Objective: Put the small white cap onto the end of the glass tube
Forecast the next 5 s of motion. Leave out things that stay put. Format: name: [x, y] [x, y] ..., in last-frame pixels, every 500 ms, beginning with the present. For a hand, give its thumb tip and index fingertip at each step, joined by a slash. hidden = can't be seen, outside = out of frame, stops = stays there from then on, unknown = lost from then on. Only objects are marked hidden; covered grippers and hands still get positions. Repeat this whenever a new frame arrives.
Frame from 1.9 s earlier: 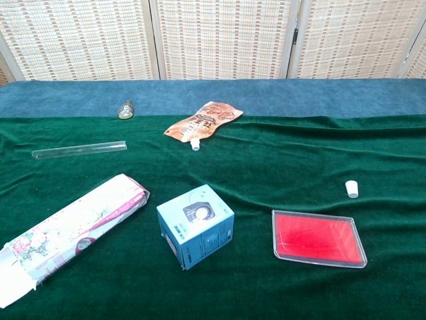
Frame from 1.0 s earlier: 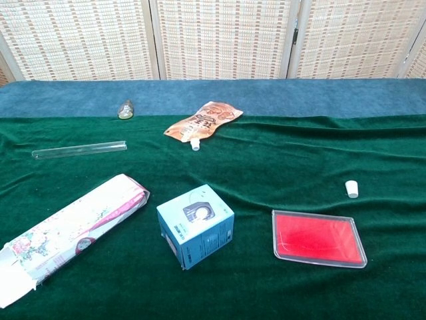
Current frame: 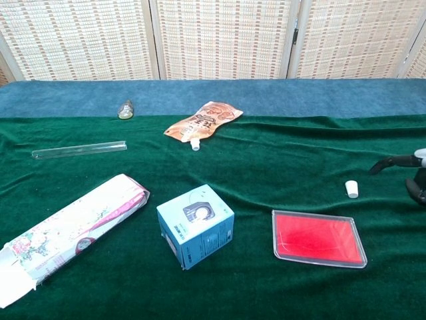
small white cap: [351, 189] [351, 193] [353, 198] stops
right robot hand: [407, 181]/[371, 172] [396, 189]/[358, 182] [394, 198]/[354, 191] [403, 205]/[361, 197] [407, 200]/[367, 186] [417, 195]/[389, 147] [385, 203]/[371, 177] [366, 209]/[355, 187] [362, 204]/[355, 188] [359, 203]/[353, 191] [360, 204]/[353, 192]

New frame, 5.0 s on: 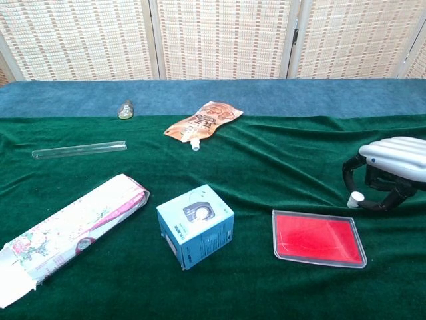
small white cap: [355, 199] [383, 157] [425, 119] hidden hidden hidden hidden hidden hidden [406, 89] [358, 71]
clear glass test tube: [80, 150] [80, 150] [80, 150] [80, 150] [80, 150] [80, 150] [80, 150] [79, 150] [81, 149] [101, 140] [140, 127]
left robot hand: outside outside [36, 130]/[54, 105] [90, 142]/[100, 126] [92, 152]/[96, 139] [87, 153]/[90, 143] [87, 155]/[89, 144] [85, 154]/[89, 145] [87, 154]/[90, 145] [103, 144]/[106, 134] [138, 131]/[142, 122]
right robot hand: [360, 204]/[353, 192] [390, 160]/[381, 148] [425, 121]/[425, 109] outside outside outside outside outside outside [414, 92]/[407, 78] [367, 73]/[358, 59]

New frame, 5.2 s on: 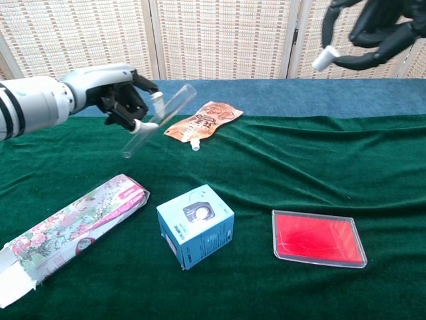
small white cap: [326, 58] [281, 64] [259, 72] [257, 77] [251, 80] [244, 84] [238, 89] [235, 98] [228, 132] [199, 158] [194, 170]
clear glass test tube: [160, 121] [195, 123] [208, 124] [208, 125] [207, 125] [206, 128] [204, 133] [199, 135] [177, 140] [152, 155] [148, 167]
left robot hand: [156, 125]/[161, 116] [191, 129]/[195, 118] [204, 132]/[208, 120] [204, 133]/[209, 121] [204, 133]/[208, 121] [205, 134]/[209, 122] [204, 137]/[208, 125] [199, 139]/[203, 128] [179, 144]/[183, 133] [155, 159]/[160, 148] [135, 150]/[147, 136]
right robot hand: [335, 61]/[326, 46] [290, 66]/[281, 52] [268, 74]/[258, 60] [265, 79]/[255, 65] [259, 81]/[249, 67] [251, 85]/[242, 72] [245, 89]/[235, 77] [248, 86]/[227, 67] [275, 66]/[239, 23] [344, 66]/[309, 23] [375, 75]/[341, 33]

